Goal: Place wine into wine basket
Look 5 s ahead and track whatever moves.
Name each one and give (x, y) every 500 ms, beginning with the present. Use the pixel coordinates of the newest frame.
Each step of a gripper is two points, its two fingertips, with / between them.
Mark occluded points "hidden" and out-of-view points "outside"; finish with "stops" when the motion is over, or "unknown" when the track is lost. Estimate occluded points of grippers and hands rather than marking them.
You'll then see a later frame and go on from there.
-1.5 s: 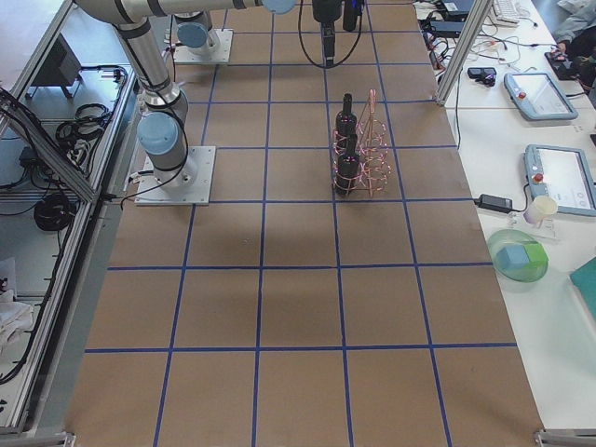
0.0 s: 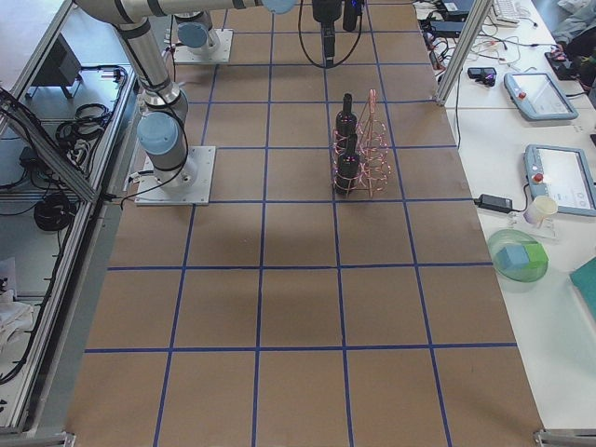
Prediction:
dark wine bottle: (350, 8) (350, 8) (350, 8) (350, 8) (350, 8) (350, 8) (350, 8) (350, 8) (350, 8) (344, 16) (336, 28)

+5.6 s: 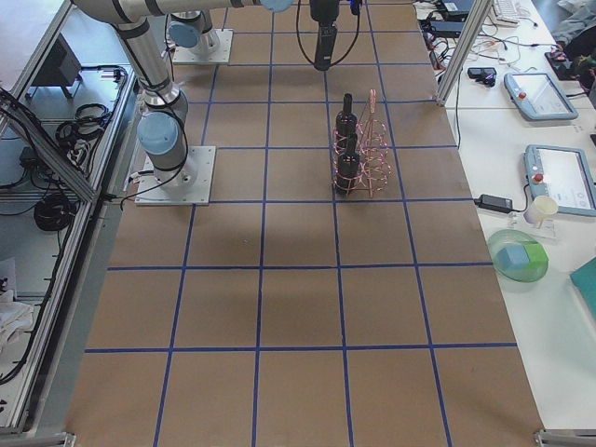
dark wine bottle: (326, 42) (319, 51) (312, 61) (307, 68) (304, 70) (303, 70) stops
robot's left gripper: (330, 21)/(330, 25) (317, 41)/(317, 45) (313, 48)/(313, 52) (313, 49)/(313, 53) (311, 51)/(311, 55) (309, 47)/(310, 56) (314, 34)/(316, 43) (328, 2)/(331, 13) outside outside outside
robot's right gripper: (326, 47)/(327, 65) (326, 47)/(327, 65) (326, 47)/(327, 65) (326, 47)/(327, 65) (325, 47)/(327, 65) (325, 47)/(326, 65) (326, 48)/(327, 66) (325, 45)/(326, 64) (315, 31)/(319, 49) (308, 19)/(309, 36) (298, 21)/(296, 37)

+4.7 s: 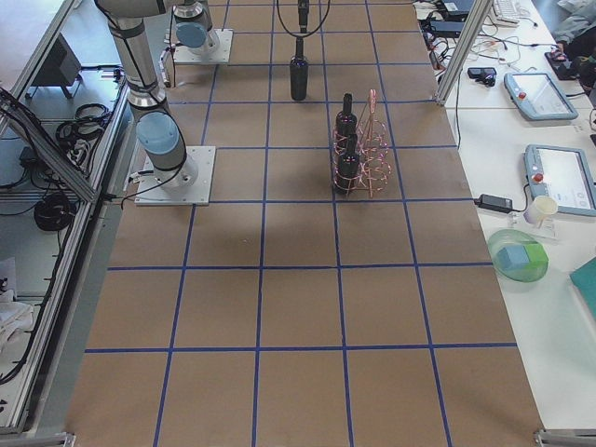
dark wine bottle: (299, 72) (299, 72) (299, 72) (299, 72) (299, 72) (300, 74) (303, 80) (311, 88) (325, 100) (338, 112) (346, 120)
robot's right gripper: (305, 17)/(304, 34) (297, 27)/(296, 42) (303, 39)/(301, 54) (302, 44)/(300, 58) (301, 47)/(299, 58) (301, 50)/(300, 55) (300, 43)/(300, 48) (314, 70)/(314, 76) (323, 85)/(324, 92) (343, 83)/(344, 90) (353, 92)/(355, 99)

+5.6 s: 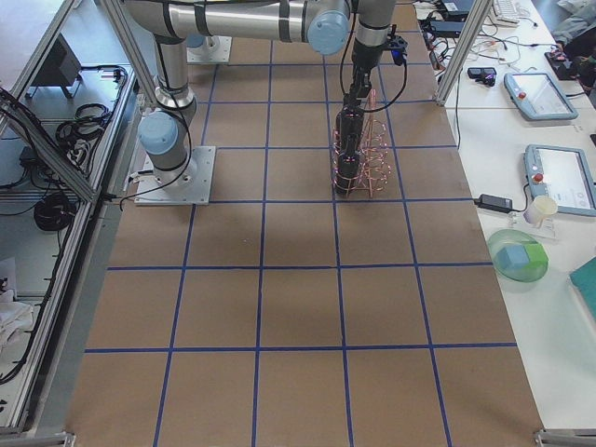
dark wine bottle: (351, 129) (350, 137) (349, 144) stops
robot's right gripper: (355, 97)/(356, 104) (357, 110)/(358, 117) (356, 115)/(357, 122) (354, 109)/(357, 121) (340, 74)/(344, 93) (321, 43)/(325, 64) (312, 38)/(316, 56) (317, 43)/(320, 61) (320, 53)/(322, 72) (320, 57)/(322, 76) (313, 55)/(315, 73)

